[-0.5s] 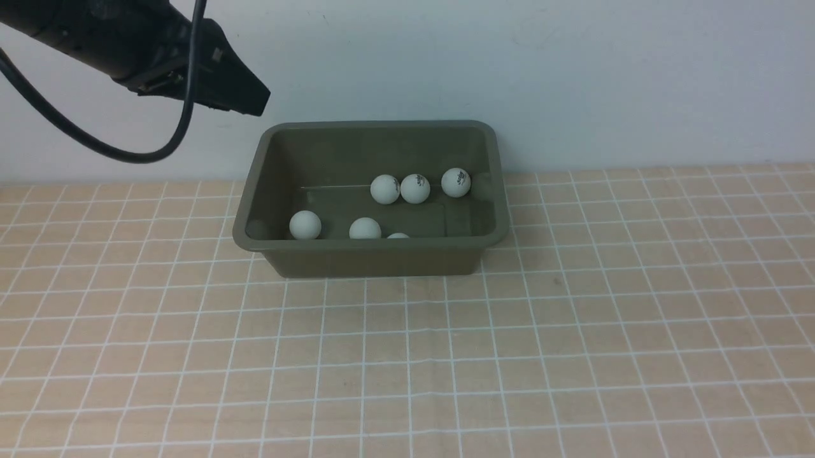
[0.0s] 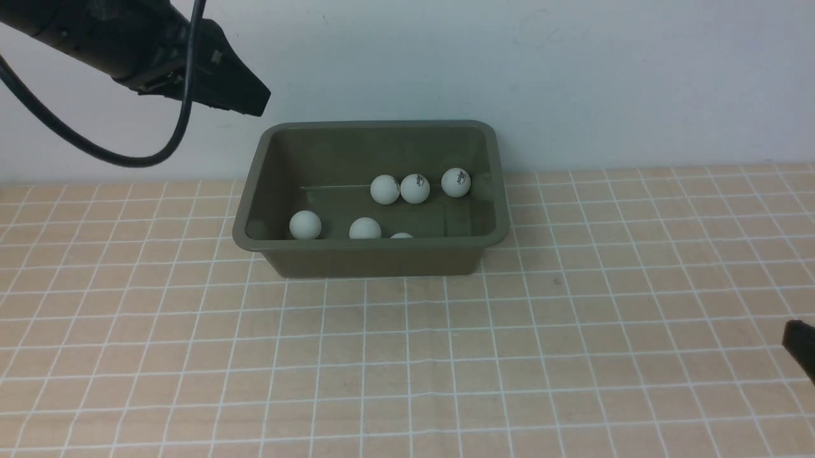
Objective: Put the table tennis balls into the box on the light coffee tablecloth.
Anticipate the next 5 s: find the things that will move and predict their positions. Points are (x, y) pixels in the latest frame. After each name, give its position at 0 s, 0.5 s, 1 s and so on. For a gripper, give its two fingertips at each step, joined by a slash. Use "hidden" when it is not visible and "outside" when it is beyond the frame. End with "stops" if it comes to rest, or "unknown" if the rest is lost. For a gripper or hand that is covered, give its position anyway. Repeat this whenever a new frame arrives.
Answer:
robot's left gripper: (236, 97)/(257, 101) (243, 93)/(264, 96) (253, 86)/(273, 87) (256, 83)/(275, 85) (265, 85)/(285, 87) (266, 85)/(286, 87) (267, 85)/(286, 87) (269, 83)/(289, 85) (328, 1)/outside outside (39, 43)/(84, 68)
robot's right gripper: (804, 331)/outside (802, 340)/outside (808, 345)/outside outside outside outside outside outside stops

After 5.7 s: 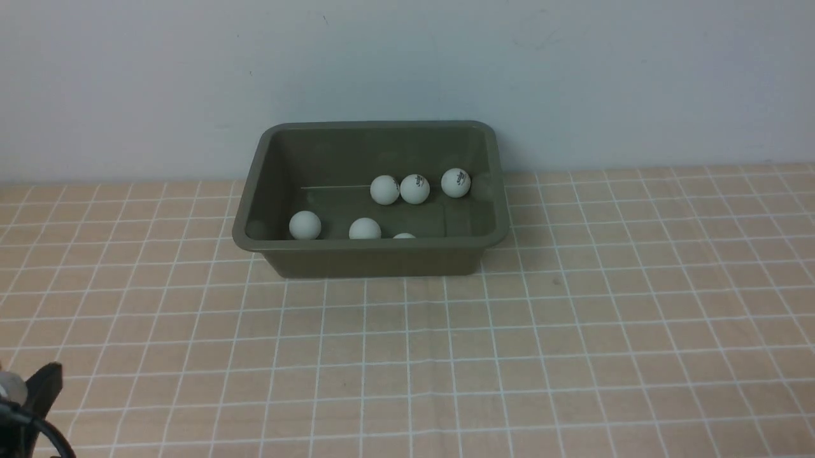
robot's left gripper: (9, 370)/(52, 377) outside outside stops

